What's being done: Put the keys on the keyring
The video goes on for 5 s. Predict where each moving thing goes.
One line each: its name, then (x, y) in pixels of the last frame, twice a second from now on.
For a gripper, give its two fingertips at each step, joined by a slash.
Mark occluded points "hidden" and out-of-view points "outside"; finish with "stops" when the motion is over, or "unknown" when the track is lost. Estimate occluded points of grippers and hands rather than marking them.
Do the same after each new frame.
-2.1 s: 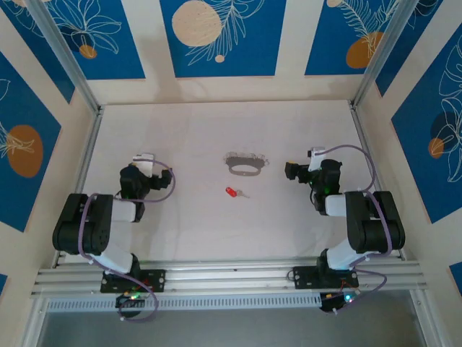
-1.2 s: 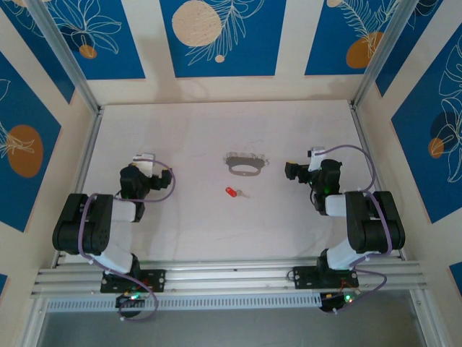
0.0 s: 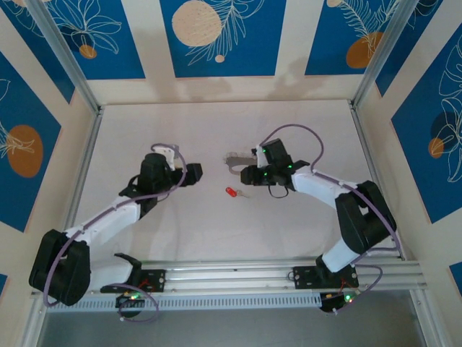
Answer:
key with red tag: (237, 193) (237, 193) (236, 194) (233, 197) (230, 200) stops
robot's left gripper: (178, 167)/(198, 166) (184, 174)/(205, 173) (185, 173)/(205, 172) (185, 171)/(206, 170) (185, 168)/(207, 167) stops
robot's right gripper: (243, 176)/(251, 176) (237, 187)/(245, 186) (234, 191)/(242, 190) (229, 203)/(238, 202) (233, 195)/(241, 193) (230, 197)/(237, 194) (227, 197)/(234, 195) (226, 198)/(231, 196) stops

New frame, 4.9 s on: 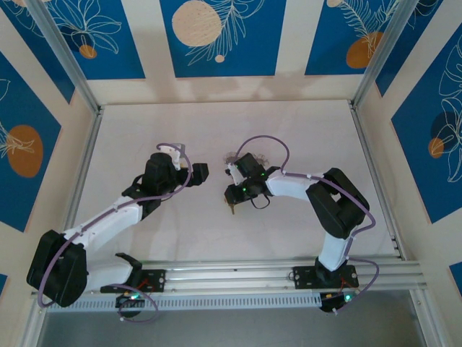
key with red tag: (230, 202) (230, 202) (230, 202) (230, 201) (230, 201) (230, 201) (230, 199) (230, 198) (242, 171) (242, 167) (243, 181)
robot's left gripper: (183, 166)/(205, 166) (183, 166)/(205, 166) (183, 166)/(205, 166) (183, 166)/(205, 166) (184, 166)/(206, 166) (184, 166)/(207, 166) (184, 166)/(207, 166) (186, 165)/(207, 165) (200, 152)/(216, 155) (221, 149)/(229, 155) (219, 156)/(228, 160)
robot's right gripper: (227, 198)/(231, 197) (227, 198)/(231, 197) (228, 201)/(231, 200) (228, 203)/(232, 201) (229, 201)/(233, 200) (229, 200)/(233, 199) (230, 199)/(232, 199) (231, 195)/(232, 194) (245, 165)/(245, 165) (246, 161)/(246, 161) (246, 175)/(246, 175)

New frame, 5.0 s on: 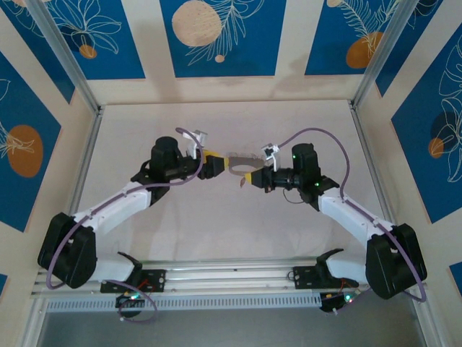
key with red tag: (243, 181) (225, 203) (227, 208) stops
robot's left gripper: (219, 156)/(228, 161) (213, 158)/(224, 163) (208, 156)/(220, 160) (212, 157)/(225, 160) (217, 155)/(229, 157) (219, 154)/(231, 156) (221, 153)/(232, 156) (221, 153)/(233, 155) (221, 153)/(233, 155) (226, 154)/(237, 157) (246, 170)/(256, 180)
robot's right gripper: (245, 176)/(246, 175) (230, 197)/(230, 197) (228, 205)/(229, 205) (259, 166)/(268, 168) (269, 164)/(275, 170) (269, 163)/(273, 167) (268, 159)/(271, 162) (267, 161)/(268, 162) (263, 166)/(263, 167) (255, 171)/(259, 177) (277, 170)/(285, 180)

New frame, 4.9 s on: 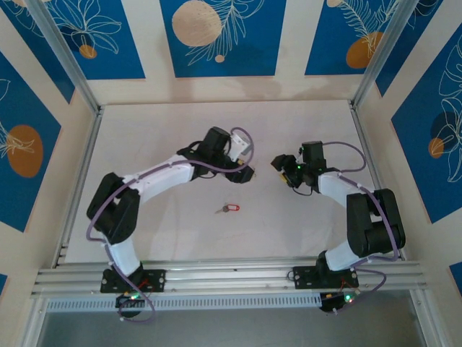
metal key holder with rings: (239, 168) (239, 168) (239, 168) (239, 168) (239, 168) (239, 168) (239, 168) (239, 166) (236, 160) (234, 155) (234, 150)
robot's left gripper: (242, 165)/(252, 174) (254, 177)/(261, 187) (260, 177)/(264, 184) (259, 178)/(262, 184) (257, 175)/(260, 182) (254, 174)/(257, 180) (254, 173)/(256, 177) (256, 173)/(256, 173) (253, 149)/(253, 149) (239, 138)/(239, 138) (242, 130)/(242, 130)
robot's right gripper: (273, 164)/(280, 174) (282, 180)/(291, 191) (282, 179)/(291, 190) (282, 179)/(291, 190) (281, 180)/(289, 190) (280, 179)/(289, 189) (279, 179)/(288, 189) (279, 179)/(288, 188) (277, 167)/(286, 176) (272, 146)/(280, 153) (266, 130)/(273, 133)

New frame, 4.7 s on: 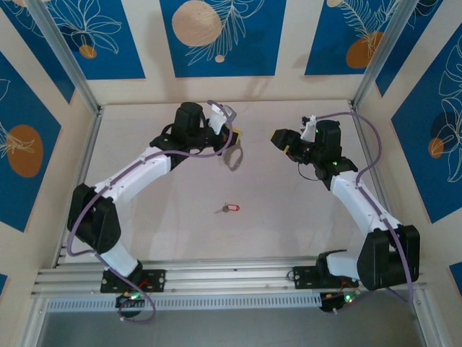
metal key holder with rings: (233, 153) (234, 148) (236, 143) (238, 144) (240, 145) (241, 147) (250, 147) (255, 146) (253, 146) stops
robot's left gripper: (240, 134)/(240, 134) (243, 126)/(243, 126) (244, 120)/(244, 120) (244, 123)/(244, 123) (244, 124)/(244, 124) (244, 123)/(244, 124) (239, 123)/(240, 126) (231, 123)/(236, 131) (233, 121)/(236, 127) (234, 122)/(236, 128) (230, 128)/(233, 136)
robot's right gripper: (270, 136)/(278, 143) (265, 126)/(270, 127) (250, 131)/(253, 128) (250, 129)/(253, 125) (251, 124)/(253, 121) (246, 126)/(246, 124) (250, 128)/(250, 127) (256, 127)/(256, 127) (255, 125)/(255, 125) (251, 130)/(251, 129) (248, 136)/(248, 136)

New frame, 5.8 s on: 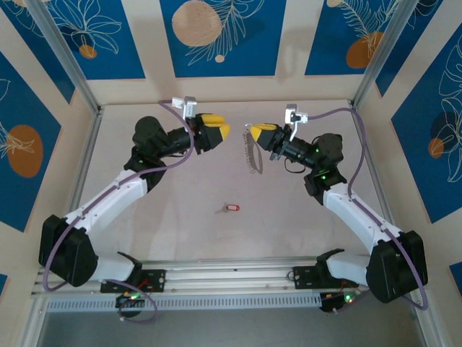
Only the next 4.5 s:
metal key holder with rings: (253, 150) (248, 149) (243, 147) (243, 144) (240, 147) (240, 147) (243, 149) (243, 158) (243, 166) (240, 163)
robot's left gripper: (224, 119)/(228, 126) (230, 115)/(231, 120) (233, 120)/(234, 124) (239, 124)/(240, 127) (239, 123)/(240, 125) (239, 124)/(239, 124) (244, 129)/(244, 129) (245, 138)/(245, 138) stops
robot's right gripper: (252, 128)/(252, 127) (243, 125)/(243, 125) (243, 123)/(244, 123) (243, 123)/(243, 123) (243, 125)/(243, 124) (243, 125)/(244, 124) (270, 124)/(276, 120) (259, 141)/(261, 133) (248, 145)/(249, 139) (247, 142)/(247, 141)

